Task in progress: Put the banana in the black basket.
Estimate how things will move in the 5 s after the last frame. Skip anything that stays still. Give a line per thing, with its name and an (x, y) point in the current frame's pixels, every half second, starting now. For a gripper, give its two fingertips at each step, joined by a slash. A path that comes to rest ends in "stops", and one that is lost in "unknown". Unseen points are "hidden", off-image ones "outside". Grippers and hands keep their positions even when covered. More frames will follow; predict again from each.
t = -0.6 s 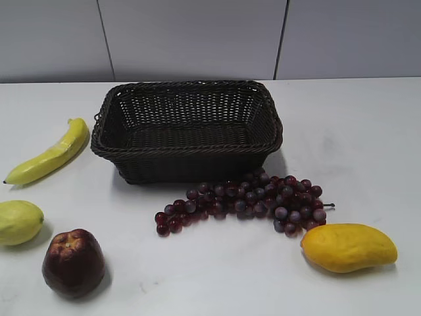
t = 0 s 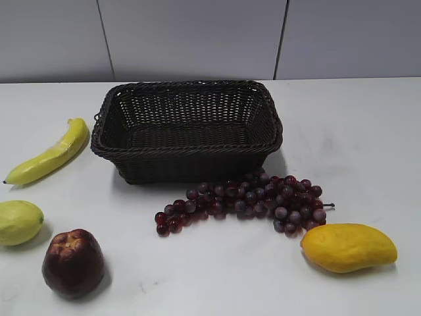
yellow banana: (52, 156) (52, 156) (52, 156) (52, 156) (52, 156) (52, 156) (52, 156) (42, 127) (33, 98) (74, 86) (149, 86)
robot's left gripper: outside outside outside outside (6, 127)/(46, 136) (28, 134)/(64, 145) (39, 147)/(72, 158) (47, 154)/(67, 161) (33, 120)/(54, 127) (89, 51)/(111, 62) (170, 72)/(190, 82)

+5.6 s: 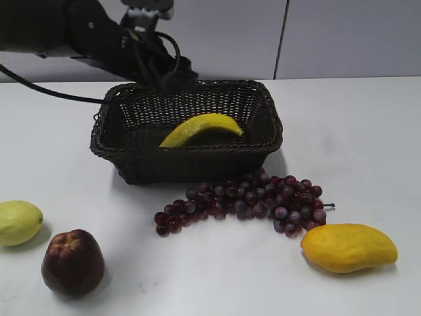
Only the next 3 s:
robot's left gripper: (168, 77)/(199, 93) (111, 34)/(148, 49) outside outside stops

